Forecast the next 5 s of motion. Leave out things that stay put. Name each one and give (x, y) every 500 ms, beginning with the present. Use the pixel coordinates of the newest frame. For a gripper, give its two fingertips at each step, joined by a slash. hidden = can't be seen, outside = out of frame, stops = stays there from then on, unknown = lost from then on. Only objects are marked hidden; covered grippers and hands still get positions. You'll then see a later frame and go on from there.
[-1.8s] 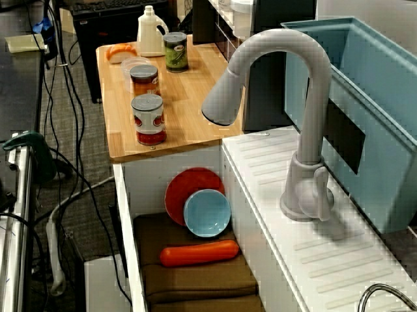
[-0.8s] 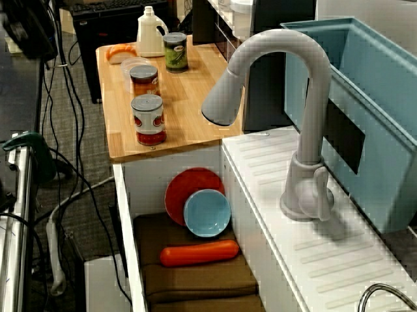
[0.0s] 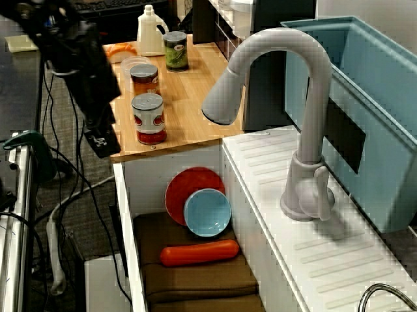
black robot gripper: (109, 155)/(106, 127) (118, 144)/(118, 119) (122, 143)/(123, 119) (127, 143)/(127, 118) (130, 150)/(129, 125) (132, 159)/(130, 133) (134, 167)/(131, 141) (136, 152)/(131, 127) (137, 122)/(131, 99) (141, 131)/(135, 107) (145, 127)/(138, 104)

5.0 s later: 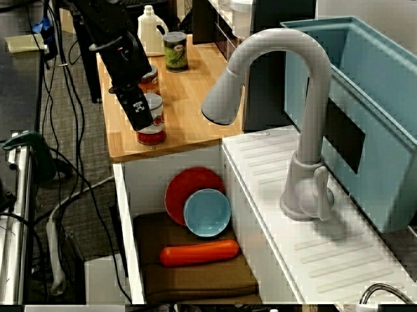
black robot gripper: (145, 127)/(138, 104) (150, 131)/(143, 106) (152, 121)/(144, 98) (153, 117)/(146, 95) (153, 118)/(146, 96) (149, 116)/(142, 94) (141, 124)/(134, 100) (134, 134)/(126, 110) (126, 145)/(119, 119) (139, 118)/(132, 96) (150, 107)/(143, 87)

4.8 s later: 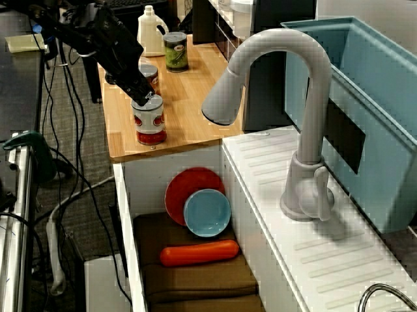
black robot gripper: (147, 103)/(141, 83) (147, 106)/(140, 86) (120, 78)/(112, 60) (105, 78)/(98, 60) (109, 88)/(101, 69) (114, 97)/(105, 76) (112, 110)/(104, 87) (126, 128)/(119, 104) (152, 151)/(145, 125) (175, 165)/(167, 139) (186, 166)/(178, 140)

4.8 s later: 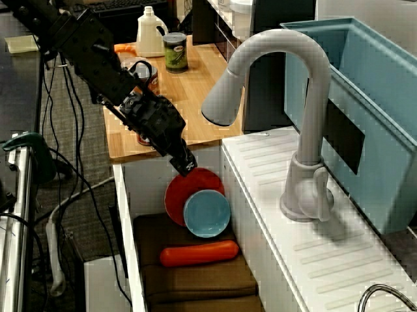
red and white tomato can: (149, 120) (150, 119) (153, 116) (154, 108) (153, 105) (152, 104) (149, 101) stops
black robot gripper: (188, 174)/(180, 147) (185, 156)/(176, 133) (191, 146)/(179, 135) (196, 141)/(184, 138) (187, 124)/(175, 124) (181, 110)/(169, 110) (182, 95)/(170, 95) (183, 80)/(170, 79) (179, 71)/(163, 63) (174, 64)/(155, 50) (168, 60)/(143, 48)

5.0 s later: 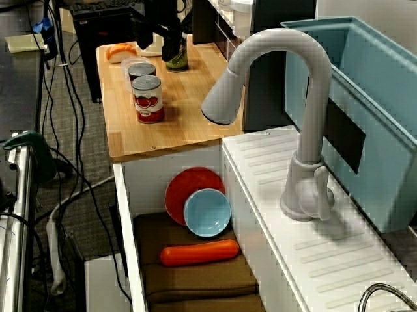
clear plastic cup: (137, 75) (137, 75) (137, 75) (137, 75) (137, 75) (136, 75) (134, 76) (136, 71) (144, 62) (151, 51) (152, 38)
black robot gripper: (168, 60)/(143, 48) (163, 52)/(136, 45) (159, 54)/(130, 50) (157, 61)/(127, 60) (158, 67)/(128, 68) (158, 73)/(127, 68) (154, 72)/(133, 68) (152, 67)/(139, 62) (157, 65)/(148, 55) (162, 58)/(154, 46) (162, 46)/(154, 32)

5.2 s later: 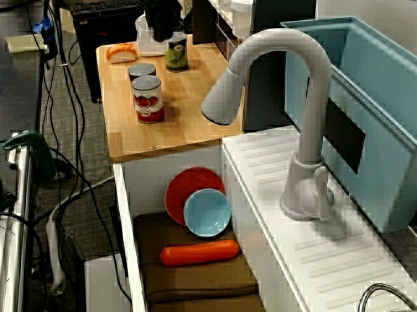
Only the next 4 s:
clear plastic cup: (152, 33) (138, 27) (133, 34) (129, 52) (134, 64) (137, 67) (140, 68) (141, 66) (144, 63)
black robot gripper: (162, 41)/(154, 27) (147, 33)/(140, 19) (140, 41)/(133, 26) (132, 59)/(127, 43) (133, 73)/(130, 56) (137, 76)/(134, 59) (139, 78)/(136, 61) (141, 75)/(138, 58) (145, 72)/(142, 56)

